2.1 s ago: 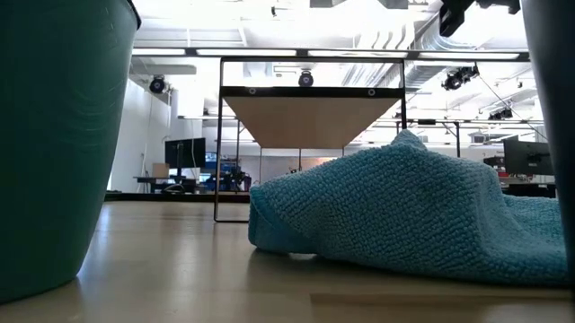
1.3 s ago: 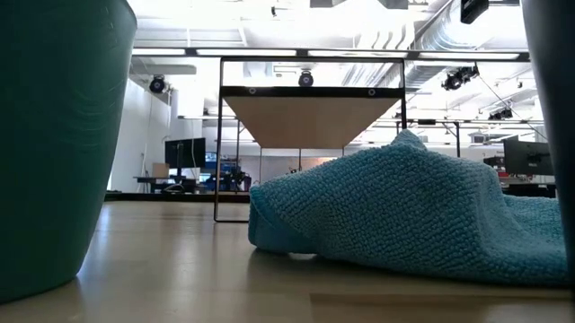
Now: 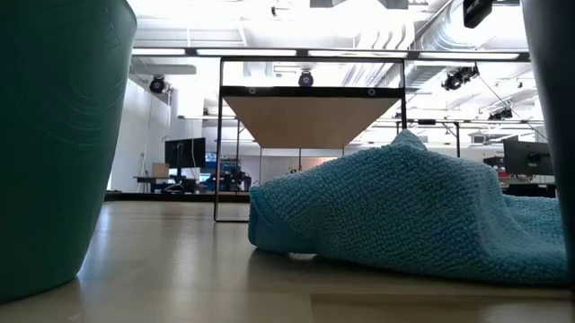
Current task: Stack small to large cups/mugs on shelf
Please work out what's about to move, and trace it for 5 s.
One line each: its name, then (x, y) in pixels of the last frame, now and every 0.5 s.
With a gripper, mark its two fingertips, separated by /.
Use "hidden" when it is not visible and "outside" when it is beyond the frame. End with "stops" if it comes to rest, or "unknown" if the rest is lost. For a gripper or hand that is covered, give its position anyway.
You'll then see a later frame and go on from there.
green plastic cup: (57, 139) (55, 131) (56, 116) (68, 109) (78, 86) (100, 33) (164, 2) hidden hidden hidden hidden
robot's left gripper: (87, 61)/(67, 14) (85, 54)/(72, 25) (89, 45)/(88, 42) (113, 24)/(112, 24) outside outside outside outside outside outside outside

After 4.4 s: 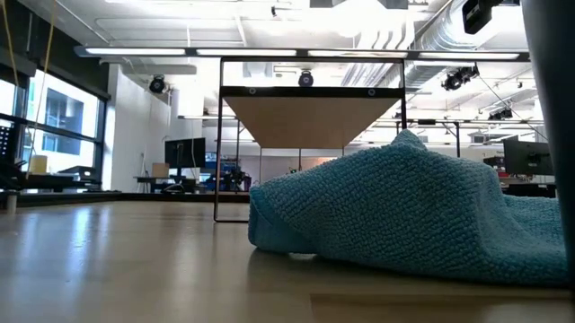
green plastic cup: hidden hidden hidden hidden hidden hidden (292, 15) (295, 33) (297, 51) (300, 61) (302, 68)
robot's left gripper: outside outside outside outside outside outside outside (291, 14)/(291, 14) (291, 33)/(291, 33) (293, 45)/(293, 45) (295, 57)/(295, 57)

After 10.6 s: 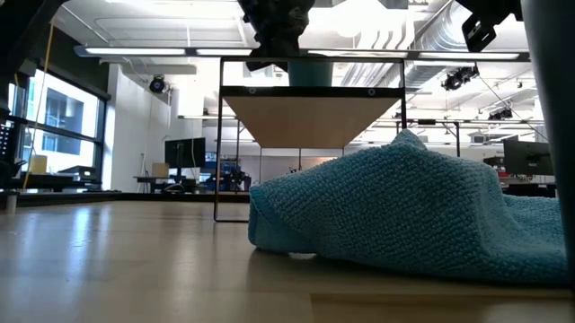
robot's left gripper: (300, 64)/(303, 61) (296, 68)/(305, 59) (297, 68)/(305, 58) (297, 52)/(306, 41) (297, 3)/outside outside outside outside outside outside outside
robot's right gripper: outside outside outside outside outside outside/(442, 1) outside outside outside outside outside

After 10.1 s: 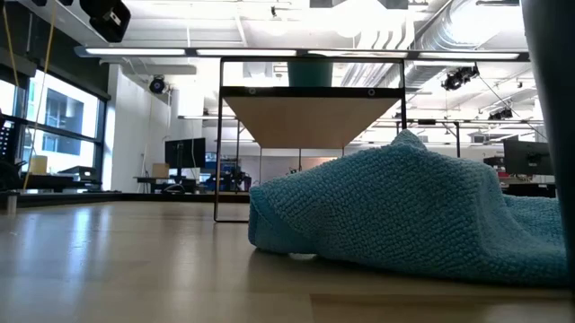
tall dark gray cup: (555, 112) (555, 89) (553, 48) (514, 45) (423, 14) (364, 13) (332, 15) (319, 21) (317, 28) (320, 36) (319, 42)
robot's right gripper: outside outside outside outside outside outside outside outside (335, 9)/(335, 9) (338, 16)/(338, 16) (339, 26)/(339, 26)

